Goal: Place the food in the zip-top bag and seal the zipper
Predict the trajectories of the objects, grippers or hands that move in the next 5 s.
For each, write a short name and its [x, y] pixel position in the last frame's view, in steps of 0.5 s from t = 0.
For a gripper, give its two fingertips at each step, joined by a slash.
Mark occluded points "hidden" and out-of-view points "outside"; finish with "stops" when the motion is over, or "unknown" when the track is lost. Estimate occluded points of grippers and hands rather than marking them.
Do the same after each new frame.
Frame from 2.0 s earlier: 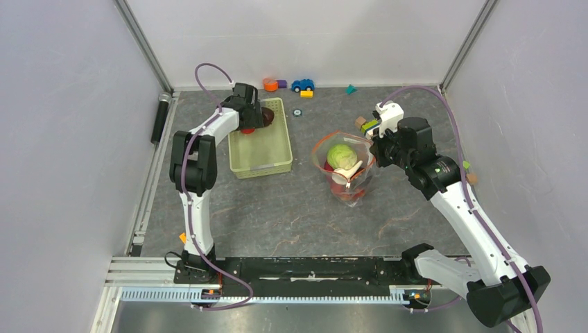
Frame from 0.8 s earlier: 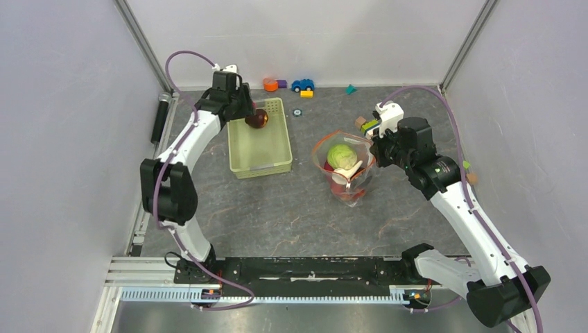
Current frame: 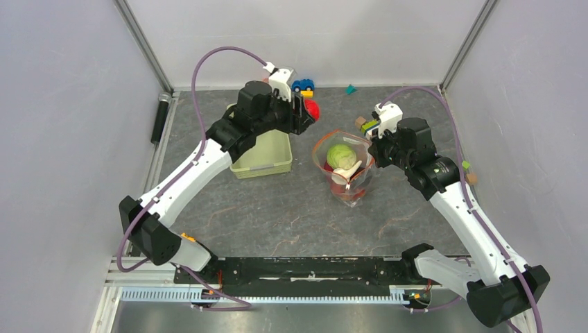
red tomato: [310, 110] [338, 128] [345, 147] [343, 171] [340, 181] stops
robot's left gripper: [299, 114]/[313, 119] [329, 130]/[341, 138] [337, 148]/[348, 158] [332, 157]/[348, 170] [332, 152]/[351, 168] [315, 127]/[340, 141] [260, 107]/[287, 109] [237, 117]/[261, 111] [239, 122]/[260, 115] [243, 122]/[264, 115] [249, 123]/[267, 117]

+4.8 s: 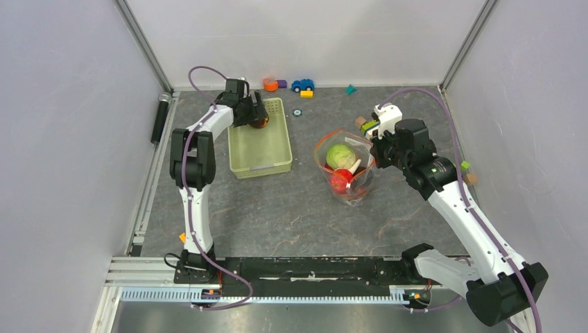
dark red apple: [258, 118] [261, 120] [256, 102] [262, 91] [295, 102] [335, 125] [344, 145] [350, 155] [352, 157] stops
robot's left gripper: [247, 123]/[266, 117] [250, 124]/[267, 118] [244, 105]/[263, 98] [245, 95]/[263, 89] [287, 99]/[307, 104] [323, 121]/[341, 135] [334, 146]/[351, 161] [340, 151]/[358, 165] [341, 147]/[361, 163] [339, 137]/[359, 156] [317, 160]/[335, 181]

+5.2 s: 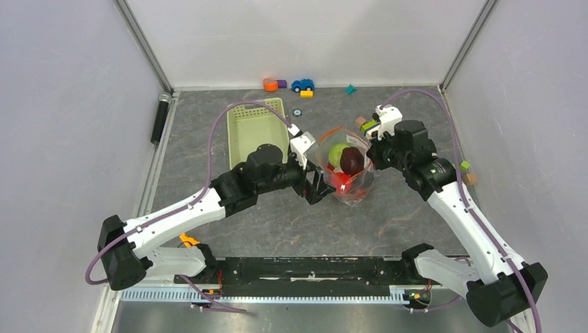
red tomato: [341, 182] [341, 182] [341, 182] [337, 178] [323, 180] [315, 185] [313, 185] [313, 187] stops
dark red apple: [352, 160] [351, 161] [350, 160] [353, 159] [349, 177] [346, 190] [347, 187] [344, 186] [341, 187] stops
clear zip-top bag with orange zipper: [346, 165] [346, 165] [345, 164] [342, 167] [336, 178] [332, 186] [330, 188] [327, 190] stops
green cabbage: [341, 155] [340, 155] [340, 155] [345, 156] [347, 172] [345, 182] [344, 181] [342, 180] [340, 180] stops
orange peach: [356, 192] [356, 192] [356, 192] hidden [337, 206] [338, 206] stops
bunch of small red fruits: [339, 186] [339, 186] [339, 186] [333, 190] [317, 197] [307, 202] [308, 203] [308, 207] [310, 212] stops
robot's left gripper: [318, 168]/[335, 188] [334, 189]/[354, 206] [343, 185]/[347, 188] [339, 173]/[339, 174] [325, 170]/[325, 172] [321, 177]/[321, 178] [319, 175]/[319, 176] [316, 177]/[316, 178] [314, 181]/[314, 182] [307, 163]/[314, 190] [293, 168]/[307, 183]
robot's right gripper: [367, 153]/[367, 153] [364, 154]/[364, 154] [364, 154]/[364, 154] [357, 146]/[380, 137] [354, 146]/[376, 123] [331, 182]/[333, 148] [317, 185]/[319, 157] [320, 180]/[320, 165] [319, 178]/[319, 174] stops

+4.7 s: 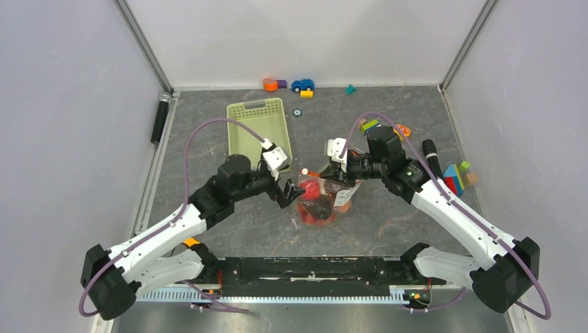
red tomato: [310, 190] [309, 190] [310, 193] [310, 195] [309, 195] [309, 194] [307, 193] [304, 191] [298, 188] [292, 184] [287, 181]
dark red apple: [336, 187] [336, 187] [337, 187] [337, 188] [337, 188] [336, 188] [333, 188] [327, 190] [319, 189] [311, 187] [306, 185]
clear zip-top bag with orange zipper: [326, 194] [326, 194] [327, 196] [327, 197] [327, 198] [326, 198] [324, 198] [320, 200] [315, 197] [310, 194] [305, 192]
green cabbage: [337, 178] [336, 178] [336, 178] [337, 180] [338, 182] [337, 182] [337, 184] [335, 189] [331, 190] [326, 190] [323, 190]
orange peach: [342, 204] [342, 204] [342, 204] [342, 204] [342, 204] [342, 204] [341, 205] [339, 207] [335, 208] [330, 208] [325, 208]
bunch of small red fruits: [311, 213] [311, 213] [311, 214] [311, 215] [311, 215] [311, 215] [310, 215] [307, 214] [302, 212] [297, 210] [294, 208]
robot's left gripper: [290, 167]/[305, 189] [302, 169]/[309, 178] [311, 181]/[311, 181] [307, 184]/[307, 184] [305, 183]/[305, 183] [305, 184]/[305, 184] [303, 182]/[303, 182] [298, 179]/[298, 179] [289, 172]/[289, 172] [280, 169]/[280, 169] [272, 165]/[272, 165]
robot's right gripper: [319, 176]/[319, 176] [320, 176]/[320, 176] [321, 178]/[321, 176] [307, 187]/[307, 168] [301, 186]/[301, 176] [301, 181]/[301, 180] [301, 180]/[301, 178] [309, 176]/[310, 174] [313, 175]/[314, 173] stops

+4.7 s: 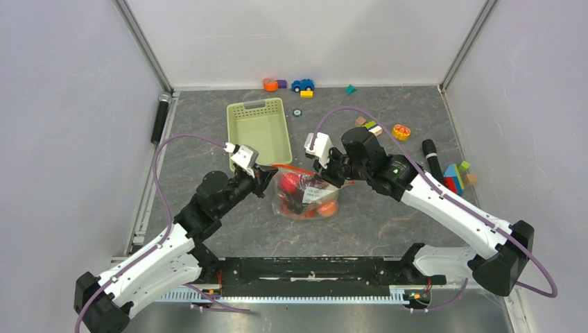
red tomato: [289, 182] [285, 180] [281, 177] [278, 176] [274, 175] [272, 175] [271, 175] [272, 175] [279, 172] [289, 166] hidden
dark red apple: [308, 186] [304, 184] [299, 182] [296, 181] [293, 180] [291, 179] [290, 179] [290, 179] [295, 176] [311, 165] [336, 155]
clear zip-top bag with orange zipper: [307, 193] [303, 192] [298, 190] [296, 189] [293, 189] [291, 189] [290, 189] [290, 189] [295, 187] [310, 180] [340, 171]
green cabbage: [324, 190] [321, 190] [318, 190] [315, 189] [312, 189] [310, 189] [309, 189] [309, 189] [313, 188] [325, 185] [350, 178]
orange peach: [327, 208] [323, 207] [320, 207] [316, 207] [313, 207] [310, 207] [309, 207] [309, 207] [311, 208] [317, 205] [335, 190]
bunch of small red fruits: [295, 209] [292, 208] [289, 207] [286, 206] [283, 205] [281, 205] [280, 205] [280, 205] [283, 204] [293, 195] [319, 172]
robot's left gripper: [276, 166]/[276, 166] [269, 163]/[269, 163] [263, 162]/[263, 162] [259, 162]/[259, 162] [255, 160]/[255, 160] [254, 160]/[254, 160] [253, 160]/[253, 160] [252, 160]/[252, 160] [257, 160]/[257, 160] [254, 146]/[280, 154] [221, 151]/[249, 148]
robot's right gripper: [315, 174]/[316, 172] [316, 174]/[317, 172] [319, 174]/[320, 172] [320, 174]/[320, 172] [323, 175]/[324, 174] [327, 177]/[327, 176] [331, 179]/[332, 178] [334, 180]/[334, 179] [339, 180]/[340, 179] [361, 168]/[362, 168] [394, 174]/[403, 173]

